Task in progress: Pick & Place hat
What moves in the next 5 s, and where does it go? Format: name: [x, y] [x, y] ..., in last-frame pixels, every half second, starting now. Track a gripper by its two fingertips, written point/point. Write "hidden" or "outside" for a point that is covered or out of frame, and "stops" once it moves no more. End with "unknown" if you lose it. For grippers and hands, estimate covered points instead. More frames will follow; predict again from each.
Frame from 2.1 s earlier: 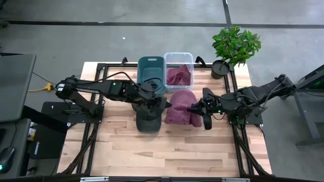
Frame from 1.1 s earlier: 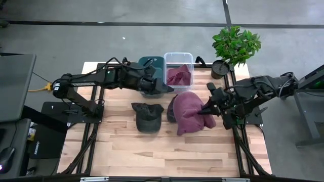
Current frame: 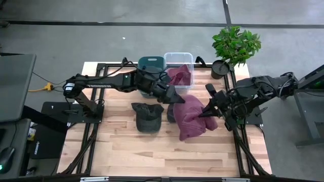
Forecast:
maroon cap: [192, 117] [189, 116] [187, 113] [185, 112] [183, 111] [183, 109] [184, 103] [186, 98] [186, 90] [185, 89] [184, 81]
robot's left gripper: [180, 104]/[184, 103] [181, 106]/[184, 104] [181, 107]/[184, 105] [182, 106]/[182, 106] [180, 108]/[180, 108] [178, 108]/[178, 108] [180, 102]/[180, 102] [180, 90]/[180, 90] [180, 83]/[180, 83] [180, 82]/[180, 82] [178, 73]/[178, 73]
robot's right gripper: [199, 116]/[199, 116] [198, 113]/[198, 113] [196, 108]/[196, 108] [196, 106]/[196, 106] [197, 106]/[196, 103] [198, 109]/[197, 103] [200, 126]/[199, 120] [197, 117]/[197, 111] [194, 117]/[193, 111] [192, 114]/[191, 107] [194, 99]/[193, 91]

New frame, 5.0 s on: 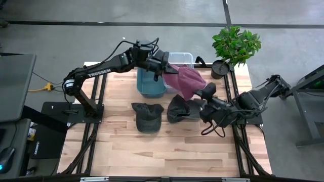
maroon cap: [184, 81] [184, 82] [182, 84] [182, 82] [182, 85] [182, 88] [181, 89] [181, 89] [180, 89] [180, 87] [180, 84]
robot's left gripper: [178, 73]/[178, 73] [178, 74]/[178, 74] [179, 77]/[179, 77] [180, 75]/[180, 75] [180, 75]/[180, 75] [180, 80]/[180, 80] [180, 81]/[180, 81] [180, 81]/[180, 81] [179, 82]/[180, 81] [175, 69]/[177, 65] [165, 55]/[165, 51]
robot's right gripper: [194, 99]/[193, 91] [198, 94]/[195, 87] [187, 90]/[184, 84] [191, 86]/[189, 81] [188, 93]/[186, 88] [184, 97]/[181, 93] [183, 95]/[182, 90] [184, 93]/[184, 93] [186, 91]/[186, 91] [189, 91]/[189, 91] [187, 82]/[187, 82]

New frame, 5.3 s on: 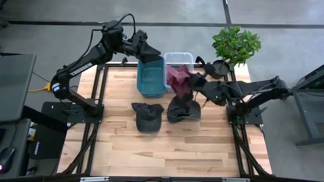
maroon cap: [180, 82] [174, 72] stops
robot's left gripper: [162, 58]/[161, 54] [156, 65]/[156, 62] [139, 64]/[139, 64] [131, 68]/[132, 69] stops
robot's right gripper: [184, 72]/[184, 72] [176, 62]/[176, 62] [180, 58]/[180, 58] [186, 59]/[186, 59] [184, 60]/[184, 60] [185, 59]/[185, 59] [186, 60]/[186, 60] [182, 60]/[182, 60] [181, 59]/[183, 61] [178, 59]/[181, 61] [176, 61]/[182, 61]

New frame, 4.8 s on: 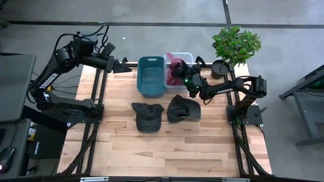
robot's right gripper: [176, 60]/[181, 61] [175, 60]/[182, 59] [184, 58]/[193, 57] [187, 55]/[196, 54] [178, 54]/[187, 50] [154, 77]/[159, 70] [169, 76]/[175, 70] [171, 73]/[176, 67] [170, 73]/[175, 66] [170, 73]/[173, 68] [172, 70]/[172, 70]

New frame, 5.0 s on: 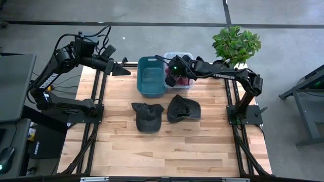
robot's right gripper: [172, 70]/[172, 70] [176, 58]/[176, 58] [178, 53]/[178, 53] [177, 59]/[177, 59] [182, 65]/[183, 65] [185, 69]/[190, 67] [186, 72]/[191, 66] [187, 74]/[187, 73] [182, 76]/[182, 76] [180, 78]/[180, 78] [183, 82]/[183, 82]

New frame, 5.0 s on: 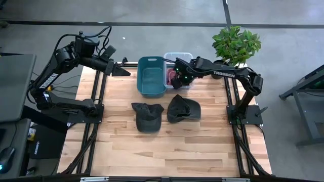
robot's right gripper: [183, 82]/[183, 82] [181, 75]/[181, 75] [186, 81]/[186, 81] [183, 80]/[183, 80] [188, 74]/[188, 74] [190, 76]/[190, 76] [189, 77]/[189, 77] [187, 71]/[187, 71] [178, 73]/[180, 71] [179, 90]/[181, 83] [189, 108]/[189, 101]

